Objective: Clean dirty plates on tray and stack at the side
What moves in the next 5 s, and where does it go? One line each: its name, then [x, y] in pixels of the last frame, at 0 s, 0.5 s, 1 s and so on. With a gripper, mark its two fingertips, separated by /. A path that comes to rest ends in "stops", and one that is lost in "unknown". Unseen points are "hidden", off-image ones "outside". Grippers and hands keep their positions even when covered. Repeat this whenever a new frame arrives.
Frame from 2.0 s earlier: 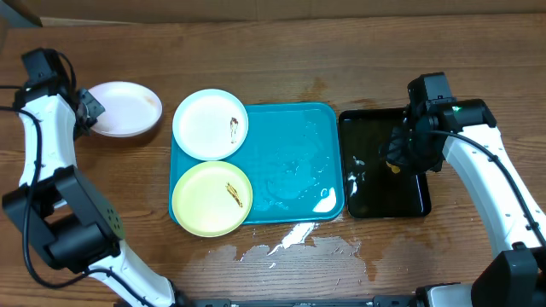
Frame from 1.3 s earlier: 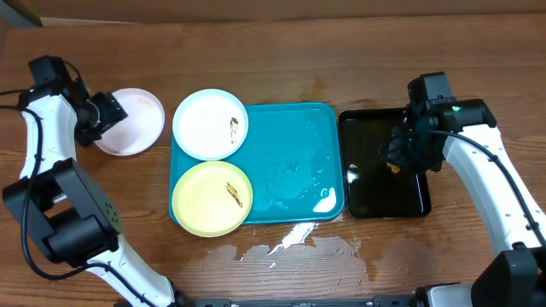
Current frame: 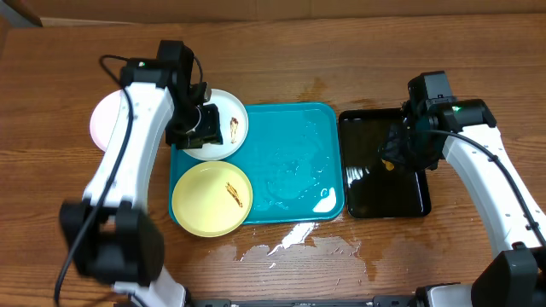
yellow plate: [212, 199] [212, 199] [212, 199] [212, 199] [212, 199] [226, 193] [243, 186] [258, 181] [260, 180] [268, 178] [274, 172]
robot's left gripper: [202, 147]/[221, 143] [163, 214]/[194, 202] [173, 210]/[194, 199] [169, 210]/[187, 199] [169, 214]/[186, 203] [175, 216]/[187, 208] [201, 204]/[209, 201] [239, 185]/[251, 184] [213, 197]/[228, 195] [228, 193]/[237, 193] [236, 165]/[246, 167]

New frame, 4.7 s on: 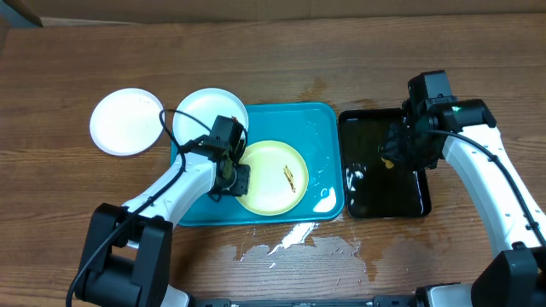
yellow plate: [270, 177] [274, 172] [278, 173] [285, 173] [284, 168] [284, 162] [284, 160] [286, 160] stops
yellow-green sponge: [391, 154] [382, 149] [344, 146] [309, 151] [311, 152] [313, 153] [310, 154] [303, 155] [298, 153] [298, 152] [301, 157]
robot's left gripper: [231, 184]/[240, 185] [231, 165]/[250, 168] [240, 174]/[246, 175] [244, 172]/[258, 169] [242, 168]/[254, 166] [247, 171]/[247, 171] [242, 170]/[255, 166] [247, 173]/[258, 169] [252, 168]/[256, 167] [247, 169]/[260, 166] [246, 170]/[262, 166]
robot's right gripper: [391, 157]/[392, 157] [387, 157]/[387, 157] [345, 162]/[345, 162] [319, 166]/[319, 166] [323, 171]/[323, 171] [326, 175]/[326, 175] [323, 170]/[323, 170] [310, 172]/[310, 172] [308, 175]/[308, 175] [310, 167]/[312, 165] [310, 176]/[322, 165]

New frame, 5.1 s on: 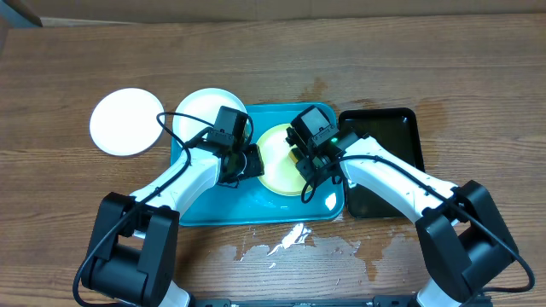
yellow-green sponge: [301, 158] [302, 162] [302, 165] [303, 163] [303, 161] [305, 156] [306, 151] [302, 140] [297, 134] stops
robot's right gripper: [309, 175]/[323, 163] [310, 185]/[318, 177] [316, 183]/[316, 183] [317, 179]/[317, 179] [317, 177]/[317, 177] [317, 167]/[317, 166] [316, 162]/[316, 162] [308, 151]/[308, 151] [304, 146]/[304, 146] [304, 142]/[304, 142] [301, 148]/[302, 148]

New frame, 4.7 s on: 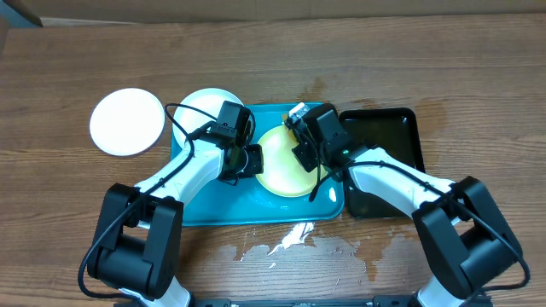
yellow-green sponge: [295, 130] [296, 136] [305, 117] [376, 143] [374, 171] [374, 171] [374, 173] [374, 173] [374, 176] [374, 180] [374, 183]
robot's right gripper: [302, 143]/[302, 143] [303, 150]/[303, 150] [315, 133]/[315, 133] [379, 160]/[379, 160] [358, 162]/[390, 163] [364, 160]/[393, 162] [377, 161]/[378, 161] [370, 172]/[388, 173] [373, 183]/[384, 185] [365, 168]/[384, 171] [368, 177]/[387, 180]

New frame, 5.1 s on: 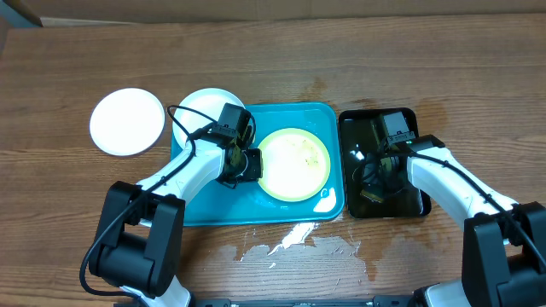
robot's left gripper: [250, 175]/[257, 174] [249, 175]/[257, 174] [249, 175]/[257, 174] [249, 175]/[258, 174] [238, 172]/[274, 168] [238, 172]/[274, 168] [238, 172]/[274, 168] [238, 172]/[274, 168] [243, 171]/[269, 169] [252, 174]/[258, 174] [255, 173]/[255, 173]
robot's right gripper: [368, 178]/[388, 181] [360, 170]/[382, 171] [360, 176]/[385, 176] [361, 170]/[389, 171] [366, 170]/[397, 174] [366, 173]/[395, 177] [366, 178]/[395, 182] [360, 175]/[400, 181] [361, 177]/[399, 182] [361, 177]/[396, 182] [367, 182]/[384, 185]

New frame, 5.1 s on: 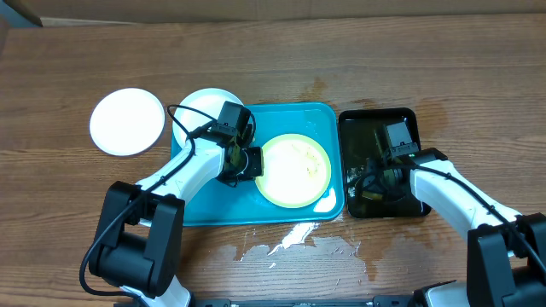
yellow-green sponge: [375, 182] [377, 159] [325, 149] [313, 159] [301, 170] [295, 173] stops
robot's right gripper: [371, 183]/[380, 184] [378, 160]/[378, 160] [322, 156]/[323, 156] [297, 170]/[297, 170] [289, 181]/[306, 172] [291, 187]/[311, 176] [303, 192]/[311, 187] [303, 194]/[319, 185] [293, 184]/[314, 171] [292, 179]/[303, 171] [288, 180]/[306, 167]

